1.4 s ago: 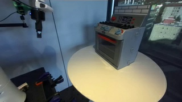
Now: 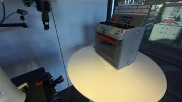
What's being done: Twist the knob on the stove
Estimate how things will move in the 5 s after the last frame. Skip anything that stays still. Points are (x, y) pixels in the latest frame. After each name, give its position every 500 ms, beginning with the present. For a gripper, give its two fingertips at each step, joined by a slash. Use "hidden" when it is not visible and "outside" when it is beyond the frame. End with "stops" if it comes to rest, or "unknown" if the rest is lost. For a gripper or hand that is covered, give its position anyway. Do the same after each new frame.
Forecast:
gripper: (47, 29)/(47, 30) (58, 22)/(57, 23) (69, 19)/(68, 19) (75, 19)/(73, 19) (75, 19)/(73, 19) (81, 20)/(77, 19) (87, 22)/(83, 21) (92, 24)/(87, 22) (94, 25)/(89, 24) stops

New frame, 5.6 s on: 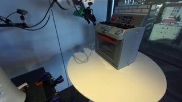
gripper: (95, 26)/(90, 24) (96, 25)/(91, 24) (96, 25)/(91, 24) (96, 26)/(93, 25) (96, 26)/(94, 25) (96, 25)/(95, 25) (96, 25)/(95, 25) (96, 26)/(95, 25) (95, 26)/(95, 25) (95, 25)/(95, 24) (95, 25)/(95, 23)

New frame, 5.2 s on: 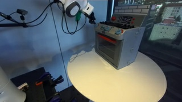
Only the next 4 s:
gripper: (95, 24)/(95, 20) (92, 21)/(92, 14) (91, 21)/(90, 15) (89, 20)/(87, 15) (83, 20)/(82, 16) (76, 19)/(74, 17) (71, 17)/(70, 15) stops

